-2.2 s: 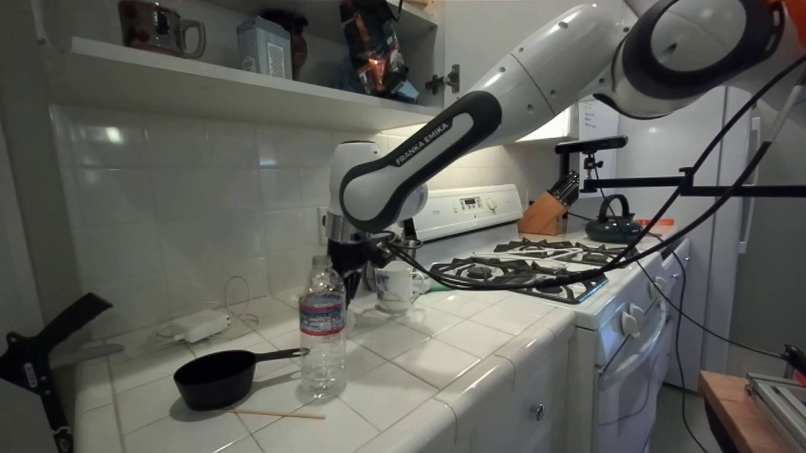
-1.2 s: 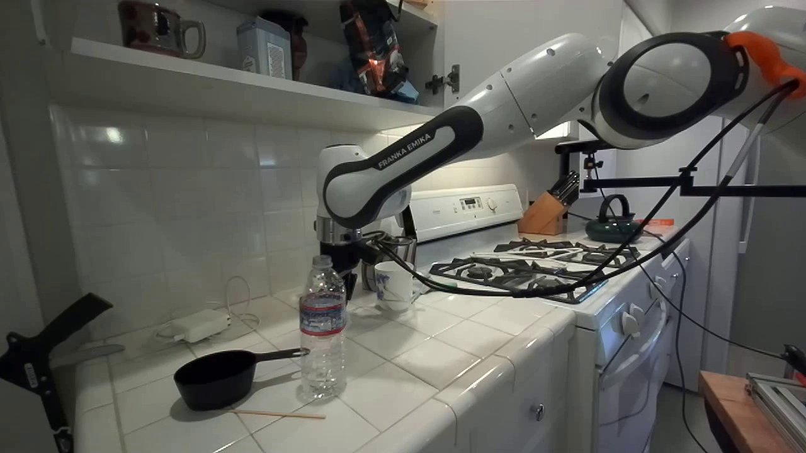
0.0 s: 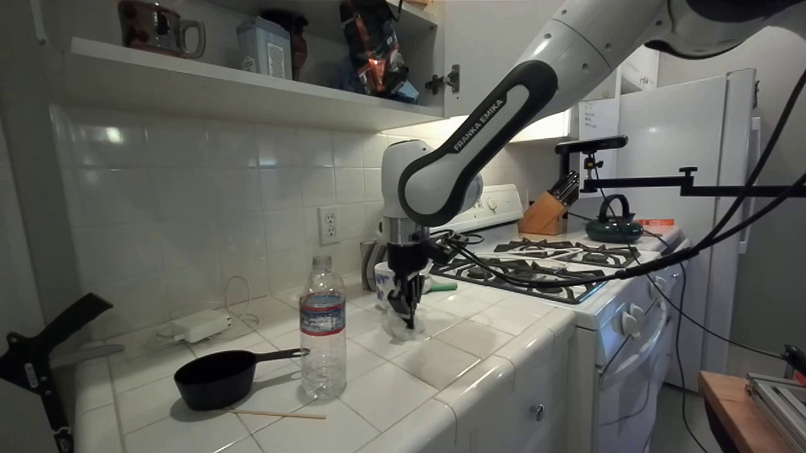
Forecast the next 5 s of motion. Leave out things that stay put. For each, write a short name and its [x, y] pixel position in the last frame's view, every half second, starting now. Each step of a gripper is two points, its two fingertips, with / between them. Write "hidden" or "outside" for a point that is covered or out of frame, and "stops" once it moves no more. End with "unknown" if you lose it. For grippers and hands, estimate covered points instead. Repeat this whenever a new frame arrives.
white crumpled tissue: [401, 327] [455, 325] [501, 316] [519, 305] [509, 301] [469, 315] [429, 343] [433, 350] [484, 320] [502, 304] [497, 298]
white crumpled tissue: [404, 331] [460, 329] [506, 320] [524, 308] [514, 304] [473, 318] [434, 348] [438, 355] [488, 324] [509, 307] [508, 302]
gripper: [409, 327]/[409, 327] [465, 327]/[464, 327] [512, 318]/[511, 318] [533, 305]/[532, 305] [519, 301]/[518, 302] [480, 314]/[479, 314] [434, 344]/[433, 345] [441, 350]/[441, 351] [492, 322]/[492, 322] [510, 306]/[510, 307] [517, 295]/[506, 301]

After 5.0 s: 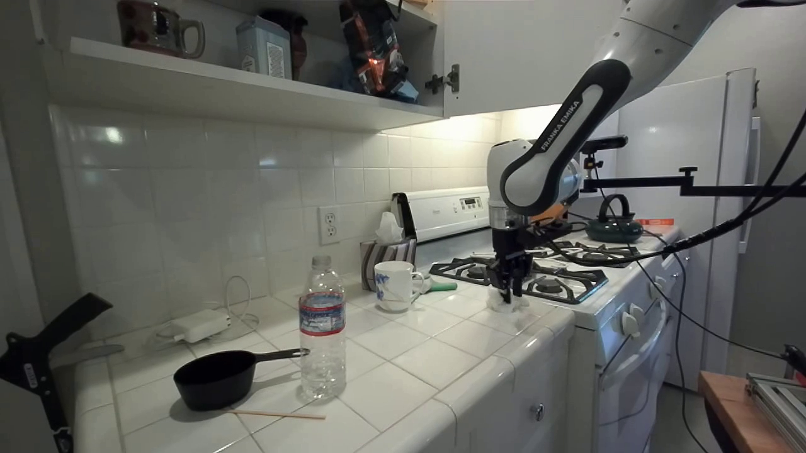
white crumpled tissue: [497, 298] [491, 283] [499, 276] [517, 281] [516, 292] [500, 299] [476, 303] [464, 307] stops
gripper: [517, 295]/[506, 301] [508, 258]/[490, 273] [524, 249]/[504, 267] [545, 250]/[522, 271] [543, 258]/[521, 280] [524, 272]/[503, 293] [493, 285]/[468, 296] [475, 308]/[448, 307] [474, 308]/[454, 295] [520, 304]/[503, 299] [552, 291]/[541, 300]

